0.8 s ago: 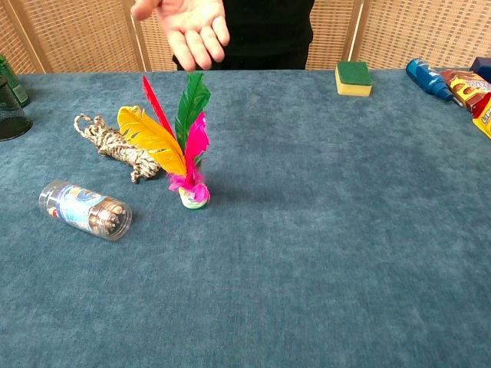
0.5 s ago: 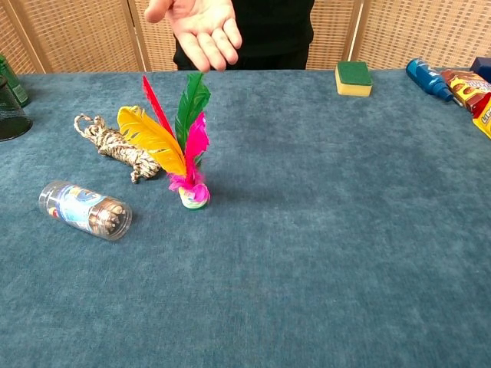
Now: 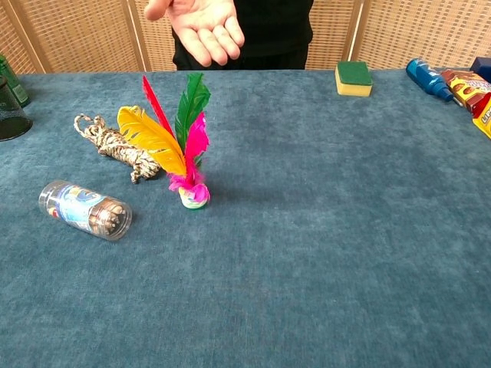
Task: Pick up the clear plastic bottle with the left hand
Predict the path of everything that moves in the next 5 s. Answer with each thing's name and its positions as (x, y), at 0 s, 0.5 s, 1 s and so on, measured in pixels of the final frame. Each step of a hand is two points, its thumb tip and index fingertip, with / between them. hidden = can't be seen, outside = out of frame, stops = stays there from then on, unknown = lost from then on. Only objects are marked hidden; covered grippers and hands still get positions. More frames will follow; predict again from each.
clear plastic bottle: (85, 210) (85, 210) (85, 210) (85, 210) (86, 212) (82, 197) (92, 106) hidden (186, 1) stops
robot hand: outside (1, 227)/(68, 144) (24, 230)/(91, 153) (50, 235)/(118, 166) (66, 235)/(120, 183) (71, 218)/(110, 178) (83, 135)/(110, 82) outside (160, 8)/(176, 0) outside outside
human hand: (150, 16)/(206, 63) (152, 24)/(209, 62) (151, 27)/(209, 61) (150, 28)/(207, 62) (148, 29)/(205, 62) (146, 30)/(203, 63) (146, 30)/(201, 65) (134, 27)/(189, 60) (120, 24)/(175, 38) (117, 25)/(170, 28) (119, 28)/(170, 28)

